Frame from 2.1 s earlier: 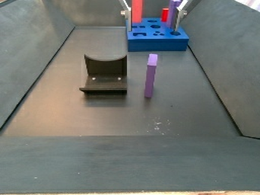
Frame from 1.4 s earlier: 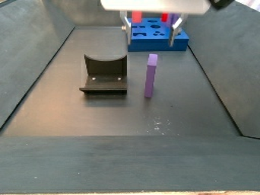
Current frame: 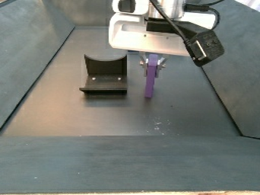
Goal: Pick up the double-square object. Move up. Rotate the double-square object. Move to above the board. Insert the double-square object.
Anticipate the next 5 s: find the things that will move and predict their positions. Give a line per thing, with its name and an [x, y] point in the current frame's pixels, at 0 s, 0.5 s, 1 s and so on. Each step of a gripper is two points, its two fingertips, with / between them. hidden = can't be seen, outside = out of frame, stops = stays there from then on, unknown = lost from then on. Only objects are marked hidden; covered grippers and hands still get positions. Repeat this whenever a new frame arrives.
purple double-square object: [151, 76] [154, 71] [157, 67] [160, 63] [171, 40] [178, 18] [182, 8] [183, 6] [184, 4] [186, 3] [187, 3]
gripper: [144, 74]/[158, 76] [145, 75]/[159, 76] [146, 74]/[160, 76] [155, 58]/[170, 60] [164, 36]/[179, 38] [172, 11]/[188, 13] outside outside/[193, 1] outside/[192, 1] outside/[190, 1] outside/[188, 1]

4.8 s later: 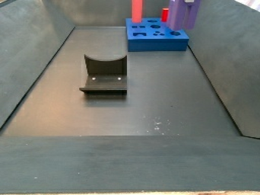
purple double-square object: [187, 3] [188, 3] [186, 19] [181, 39] [177, 56] [174, 66] stops
gripper: outside/[189, 1] outside/[188, 2] [179, 18]/[184, 23] [175, 38]/[179, 44] [172, 52]/[175, 59] [168, 56]/[175, 72] [170, 43]/[178, 57] [171, 33]/[184, 47] [167, 34]/[189, 46] [163, 35]/[192, 45] [161, 37]/[194, 43]

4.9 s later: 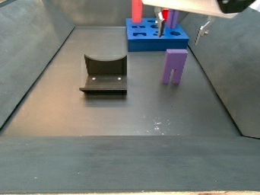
purple double-square object: [174, 66] [174, 66] [174, 66] [174, 66] [172, 62] [170, 50] [169, 32] [168, 13] [167, 0] hidden hidden
gripper: [162, 36]/[194, 43] [161, 38]/[193, 41] [161, 43]/[192, 44] [159, 58]/[188, 59] [165, 63]/[178, 64] [162, 48]/[176, 50] [160, 28]/[176, 30] [159, 3]/[177, 5] outside outside outside

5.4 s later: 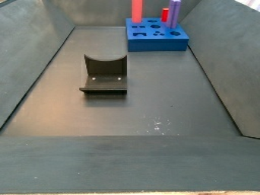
purple double-square object: hidden hidden hidden hidden hidden hidden hidden hidden hidden [134, 3] [134, 8]
gripper: outside outside outside outside outside outside outside outside outside outside [128, 7]/[137, 7]

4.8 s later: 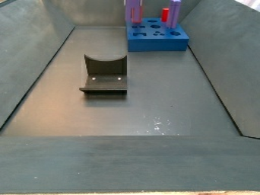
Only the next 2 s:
purple double-square object: [133, 7] [136, 11] [140, 13] [140, 13] [139, 16]
gripper: [128, 5]/[137, 5] [131, 9]/[140, 9] [136, 12]/[145, 12] [136, 12]/[145, 12] [133, 15]/[142, 15]

